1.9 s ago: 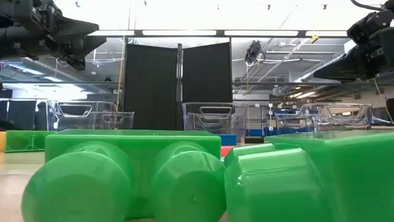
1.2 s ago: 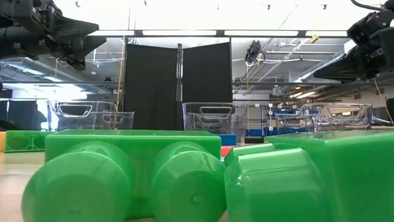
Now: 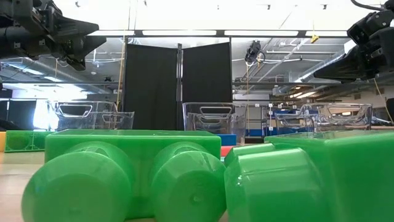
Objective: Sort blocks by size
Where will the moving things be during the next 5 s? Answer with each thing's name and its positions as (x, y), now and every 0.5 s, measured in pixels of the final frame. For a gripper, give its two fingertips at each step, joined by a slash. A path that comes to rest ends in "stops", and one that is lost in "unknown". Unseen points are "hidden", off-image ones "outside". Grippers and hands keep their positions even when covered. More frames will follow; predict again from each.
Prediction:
robot's right gripper: (315, 76)/(314, 77) (315, 76)/(314, 77) (313, 68)/(312, 70) (309, 18)/(308, 24) (273, 6)/(276, 15) (296, 26)/(299, 36) (380, 37)/(378, 44) outside outside outside outside

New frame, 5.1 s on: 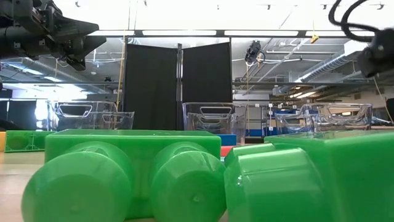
small green block: hidden (382, 86) (319, 55) (300, 80) (309, 115) (310, 129) hidden hidden hidden hidden hidden
robot's left gripper: (106, 39)/(98, 28) (105, 39)/(98, 28) (106, 39)/(98, 28) (106, 39)/(98, 28) (106, 39)/(98, 27) (106, 39)/(98, 28) (106, 39)/(98, 28) (106, 39)/(98, 28) (106, 39)/(98, 28) (107, 42)/(101, 30) (112, 64)/(111, 57)
robot's right gripper: outside (393, 90)/(393, 100) (309, 56)/(315, 64) (293, 85)/(302, 87) (302, 122)/(312, 121) (300, 132)/(311, 131) (299, 132)/(312, 131) (297, 107)/(309, 107) (309, 68)/(315, 70) (285, 66)/(286, 66) (281, 74)/(281, 75)

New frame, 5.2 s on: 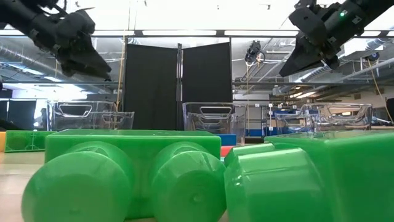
robot's left gripper: (108, 77)/(110, 71) (99, 71)/(105, 61) (62, 86)/(69, 73) outside outside outside outside outside outside outside outside
robot's right gripper: (281, 75)/(281, 75) (281, 75)/(281, 76) (281, 76)/(282, 76) (283, 75)/(283, 76) (284, 74)/(284, 75) (284, 74)/(284, 75) (284, 74)/(284, 75) (284, 74)/(284, 74) (284, 74)/(284, 74) (285, 74)/(285, 75) (293, 74)/(293, 74)

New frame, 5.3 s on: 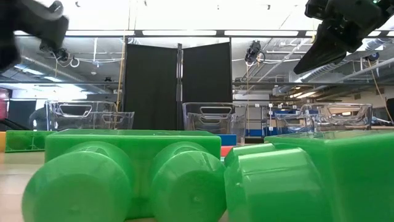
small red block: (1, 104) (33, 98) (66, 93) (98, 87) (96, 98) (95, 110) (94, 121) (95, 124) hidden hidden hidden
robot's left gripper: outside (77, 70)/(82, 64) (93, 75)/(103, 76) (96, 93)/(107, 94) (91, 117)/(104, 118) (88, 122)/(101, 124) (89, 121)/(103, 124) (92, 121)/(105, 123) (95, 121)/(108, 123) (104, 115)/(117, 116) (124, 85)/(132, 80)
robot's right gripper: (295, 73)/(295, 73) (295, 73)/(295, 73) (295, 73)/(295, 73) (292, 74)/(292, 74) (292, 74)/(292, 74) (292, 74)/(292, 74) (292, 74)/(292, 74) (292, 74)/(292, 74) (291, 73)/(291, 74) (280, 74)/(280, 75) (255, 52)/(255, 53)

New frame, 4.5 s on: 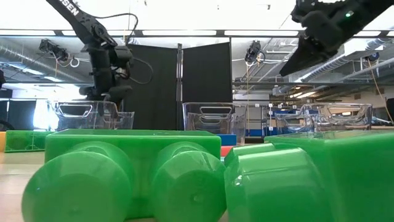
long flat red block: (228, 152) (228, 152) (228, 152) (228, 152) (228, 152) (228, 152) (228, 152) (228, 152) (228, 152) (225, 118) (230, 49)
robot's left gripper: (104, 115)/(117, 116) (124, 85)/(132, 80) (129, 57)/(139, 43) (126, 44)/(132, 24) (114, 41)/(110, 22) (93, 57)/(83, 35) (74, 53)/(56, 27) (79, 45)/(61, 15) (88, 26)/outside (89, 36)/(73, 5) (83, 41)/(64, 15)
robot's right gripper: (280, 74)/(280, 75) (255, 52)/(255, 53) (244, 22)/(245, 23) (255, 19)/(257, 24) (255, 35)/(255, 43) (261, 95)/(255, 97) (250, 120)/(242, 121) (250, 154)/(241, 153) (244, 159)/(240, 157) (244, 120)/(243, 121) (242, 51)/(243, 56)

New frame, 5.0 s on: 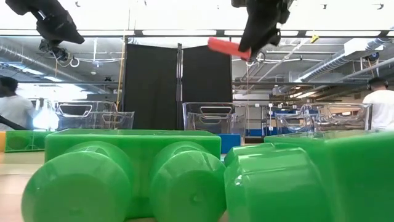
long flat red block: (230, 49) (226, 26) (220, 45) (210, 89) (208, 119) hidden hidden hidden hidden hidden hidden
robot's left gripper: (83, 41)/(64, 15) (83, 42)/(64, 18) (90, 42)/(80, 20) (102, 16)/outside (107, 5)/outside (111, 6)/outside (108, 12)/outside (109, 22)/(104, 1) (129, 57)/(133, 39) (173, 58)/(191, 45) (159, 95)/(188, 85)
robot's right gripper: (242, 51)/(243, 56) (234, 26)/(237, 31) (225, 46)/(228, 50) (212, 94)/(215, 95) (217, 129)/(221, 130) (216, 108)/(222, 111) (233, 66)/(239, 72) (273, 44)/(277, 55) (285, 38)/(287, 47) (304, 52)/(304, 59) (310, 47)/(308, 54)

